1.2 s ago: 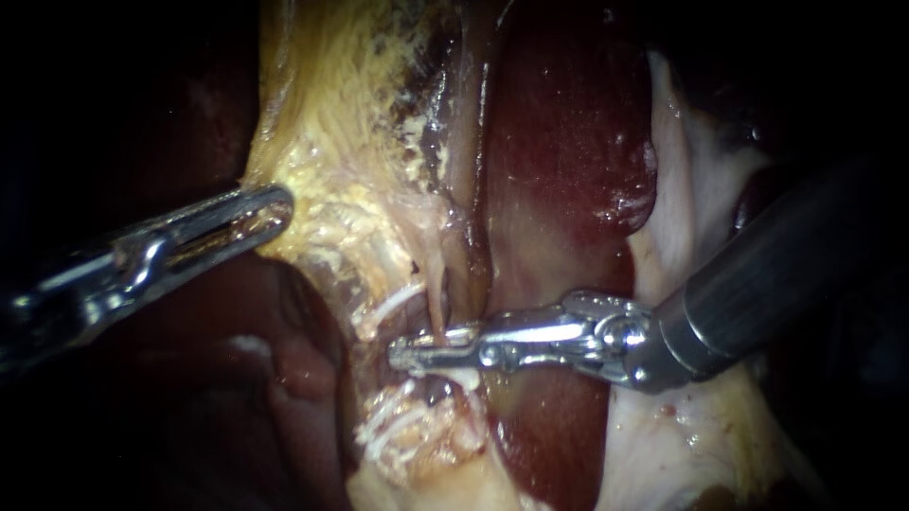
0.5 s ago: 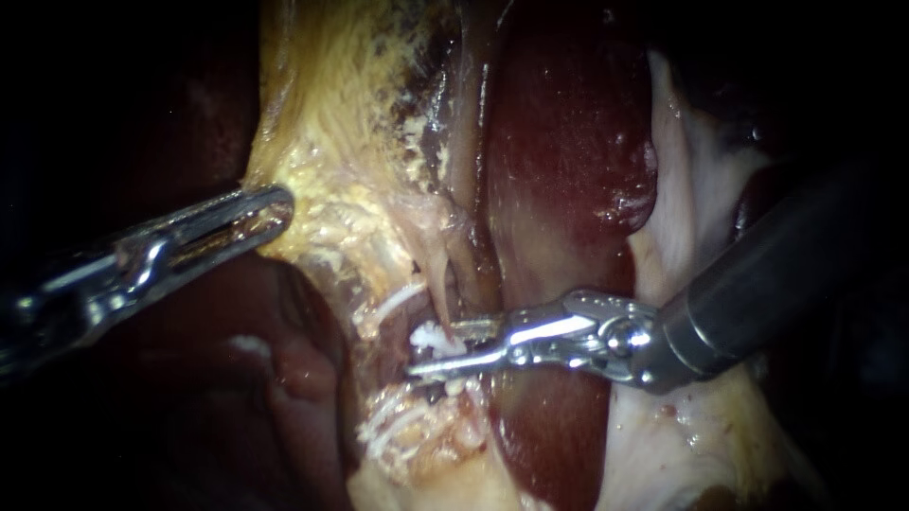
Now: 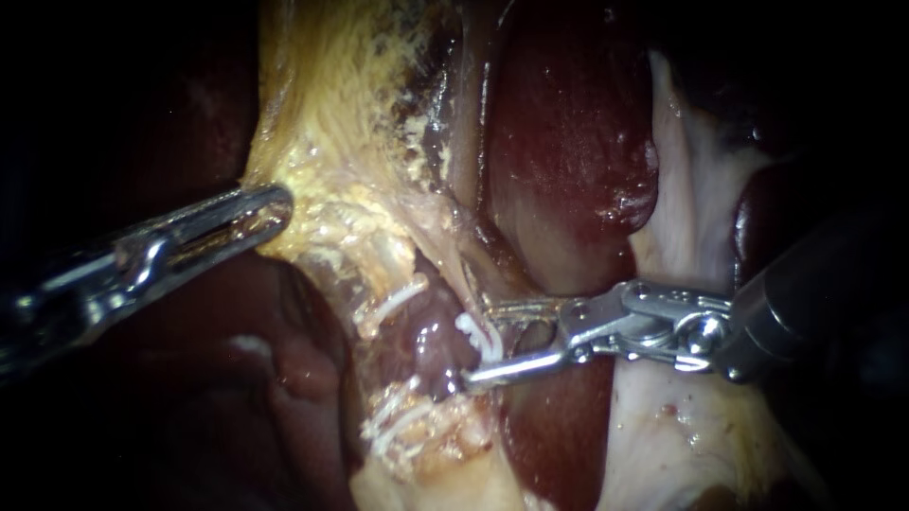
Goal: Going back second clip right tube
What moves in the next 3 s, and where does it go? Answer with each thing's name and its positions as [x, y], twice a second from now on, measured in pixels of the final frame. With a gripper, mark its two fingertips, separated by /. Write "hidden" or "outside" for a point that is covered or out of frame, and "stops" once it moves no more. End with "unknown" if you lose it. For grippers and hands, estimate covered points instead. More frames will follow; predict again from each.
white surgical clip: [479, 336] [436, 348] [434, 347] [439, 348] [450, 350] [462, 352] [474, 355]
yellowish gallbladder tissue: [366, 149] [362, 150] [363, 149] [365, 149] [384, 148] [408, 147] [432, 146]
left gripper: [287, 197]/[288, 213] [287, 197]/[288, 213] [287, 197]/[288, 213] [286, 196]/[287, 213] [324, 197]/[325, 216] [371, 198]/[372, 219] [419, 199]/[419, 223]
right gripper: [476, 309]/[466, 379] [412, 335]/[403, 401] [420, 312]/[413, 382] [475, 292]/[477, 369] [503, 276]/[508, 357] [524, 260]/[529, 344] [544, 244]/[550, 331]

